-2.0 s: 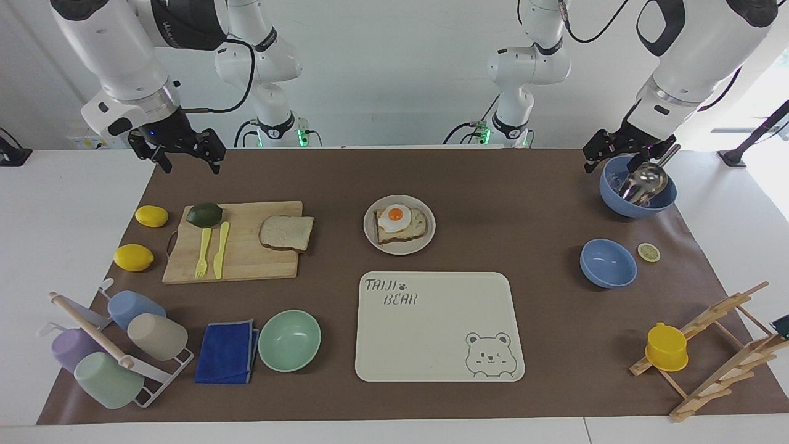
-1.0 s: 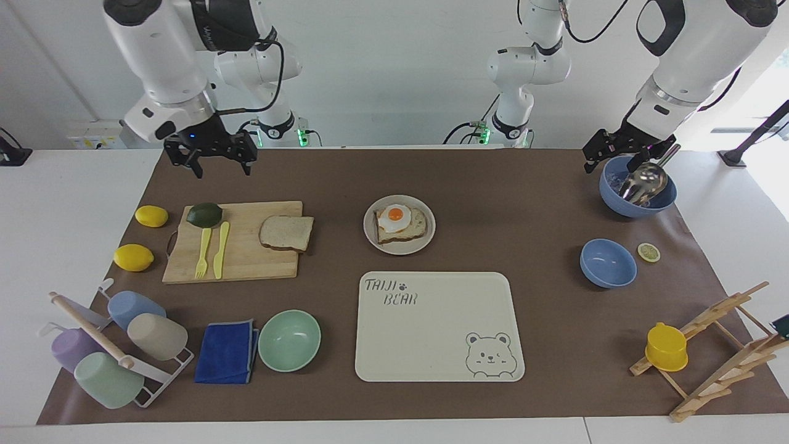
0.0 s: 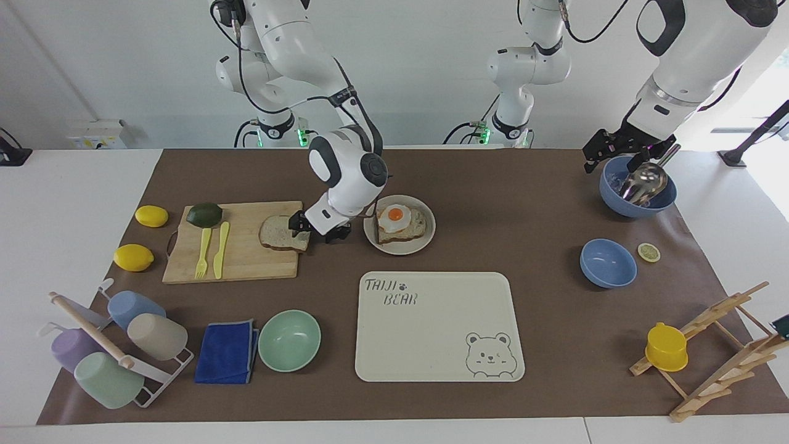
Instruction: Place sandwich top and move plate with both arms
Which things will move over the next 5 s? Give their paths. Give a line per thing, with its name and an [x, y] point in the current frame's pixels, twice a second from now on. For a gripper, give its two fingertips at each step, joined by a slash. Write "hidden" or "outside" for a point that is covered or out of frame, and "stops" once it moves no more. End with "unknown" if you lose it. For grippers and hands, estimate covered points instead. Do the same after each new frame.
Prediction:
plain bread slice: [286, 233] [283, 233] [291, 232] [361, 219] [387, 213] [394, 215] [399, 218] stops
robot's left gripper: [591, 169]/[631, 168] [591, 169]/[631, 168] [591, 169]/[631, 168] [591, 169]/[631, 168] [591, 169]/[631, 168] [591, 169]/[631, 168] [590, 169]/[631, 168] [559, 174]/[595, 175] [474, 192]/[505, 194] [439, 209]/[467, 211] [431, 215]/[453, 216]
robot's right gripper: [294, 235]/[324, 241] [285, 234]/[309, 239] [303, 235]/[309, 236] [388, 211]/[393, 211] [402, 210]/[406, 209] [409, 209]/[414, 209] [398, 216]/[425, 215] [327, 212]/[367, 213] [235, 164]/[279, 164] [205, 167]/[249, 167] [188, 167]/[232, 169]

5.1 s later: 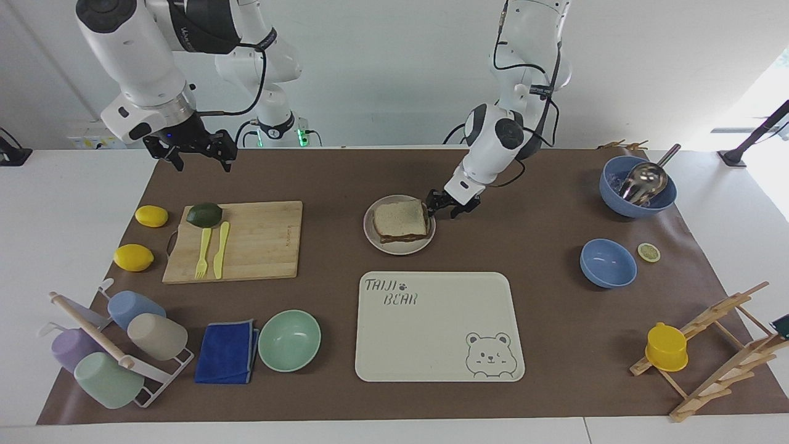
plain bread slice: [399, 218] [400, 218] [401, 217] [408, 224] [445, 267] [450, 313] [451, 320] stops
round white plate: [399, 224] [401, 223] [402, 222] [410, 227] [445, 269] [450, 315] stops
bread slice with egg topping: [401, 226] [402, 225] [403, 223] [411, 229] [447, 271] [452, 317] stops
robot's left gripper: [430, 216]/[451, 217] [428, 219]/[442, 219] [433, 219]/[434, 219] [441, 219]/[442, 219] [483, 260]/[484, 260] [489, 312]/[491, 312] [487, 311]/[488, 311] [496, 307]/[517, 305] [579, 238]/[614, 235] [605, 164]/[644, 159] [592, 176]/[632, 172]
robot's right gripper: [182, 167]/[227, 168] [187, 165]/[232, 165] [170, 163]/[214, 165] stops

